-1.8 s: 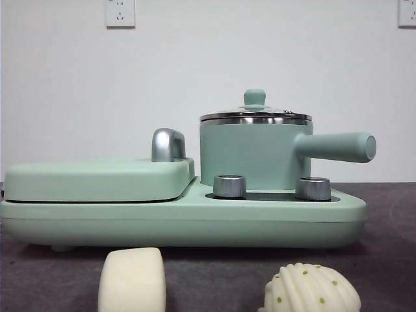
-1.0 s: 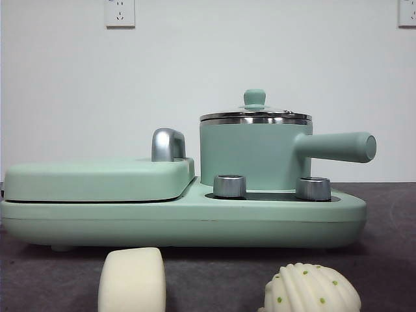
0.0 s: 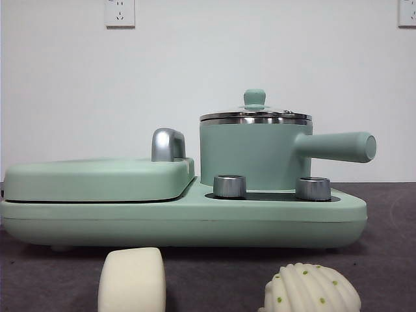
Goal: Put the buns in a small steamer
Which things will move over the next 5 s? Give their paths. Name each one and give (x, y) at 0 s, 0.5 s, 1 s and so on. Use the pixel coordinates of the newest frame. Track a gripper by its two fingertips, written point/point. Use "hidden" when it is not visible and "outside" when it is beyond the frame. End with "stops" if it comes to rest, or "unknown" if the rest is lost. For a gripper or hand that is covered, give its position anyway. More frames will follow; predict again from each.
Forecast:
glass pot lid with green knob: (255, 108) (255, 108) (255, 108) (255, 108) (255, 108) (255, 108) (255, 108) (256, 108) (256, 108) (256, 92) (227, 78)
left gripper: outside outside outside outside (118, 37)/(153, 6) (167, 62)/(206, 27) (208, 75)/(250, 46) (233, 101)/(272, 85) (244, 105)/(269, 100) (245, 88)/(264, 83) (218, 70)/(236, 66)

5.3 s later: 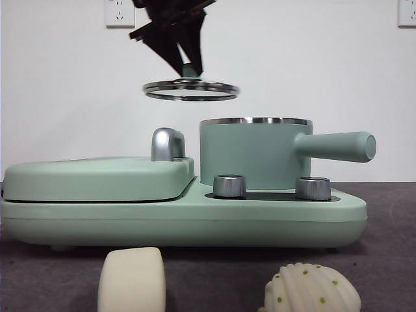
glass pot lid with green knob: (191, 84) (140, 90) (120, 92) (120, 92) (120, 92) (120, 92) (120, 92) (121, 92) (122, 92) (126, 92) (126, 92)
plain white steamed bun: (132, 282) (132, 282) (133, 282) (141, 255) (166, 157) (233, 117) hidden hidden hidden hidden hidden
ridged bun with green specks: (311, 291) (311, 291) (311, 291) (311, 291) (311, 291) (311, 291) (311, 291) (311, 291) (311, 291) (311, 291) (301, 262)
left gripper: (183, 77)/(200, 74) (134, 84)/(150, 82) (114, 85)/(130, 83) (114, 85)/(130, 83) (114, 85)/(130, 83) (114, 85)/(130, 83) (114, 85)/(130, 83) (115, 85)/(130, 83) (117, 85)/(132, 83) (120, 85)/(135, 83) (120, 84)/(136, 83)
right gripper: outside (166, 23)/(261, 105) (74, 238)/(194, 242) (113, 257)/(170, 249) (148, 146)/(189, 141) (223, 112)/(247, 109) (228, 135)/(258, 138) (229, 89)/(274, 102) (251, 79)/(311, 96) (276, 159)/(359, 178) (267, 248)/(343, 236)

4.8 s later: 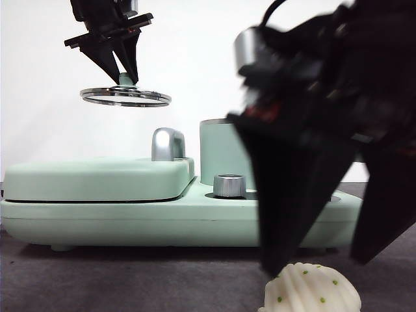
glass pot lid with green knob: (126, 92) (126, 92) (126, 92) (126, 92) (126, 92) (129, 91) (153, 89) (204, 83) (251, 74) (255, 78) (255, 96)
ridged bun with green specks: (311, 291) (284, 211) (272, 124) hidden hidden hidden hidden hidden hidden hidden hidden
left gripper: (120, 84)/(136, 83) (120, 84)/(136, 83) (120, 84)/(136, 83) (120, 84)/(136, 83) (120, 84)/(136, 83) (123, 84)/(139, 83) (147, 82)/(163, 79) (195, 74)/(213, 71) (239, 64)/(259, 60) (243, 68)/(264, 65) (243, 89)/(264, 85)
right gripper: (271, 275)/(359, 262) (259, 203)/(316, 192) (257, 122)/(290, 114) (264, 111)/(286, 107) (260, 133)/(289, 135) (262, 69)/(304, 77) outside outside outside outside outside

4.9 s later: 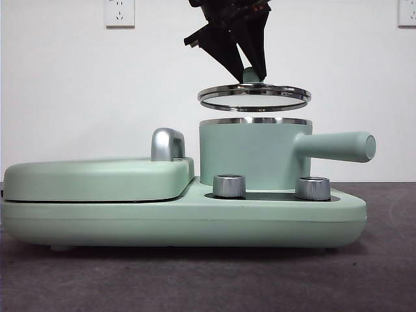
glass pot lid with green knob: (254, 92) (256, 106) stops
left gripper: (242, 83)/(263, 79) (245, 103)/(265, 99) (242, 106)/(272, 99) outside outside outside outside outside outside outside outside

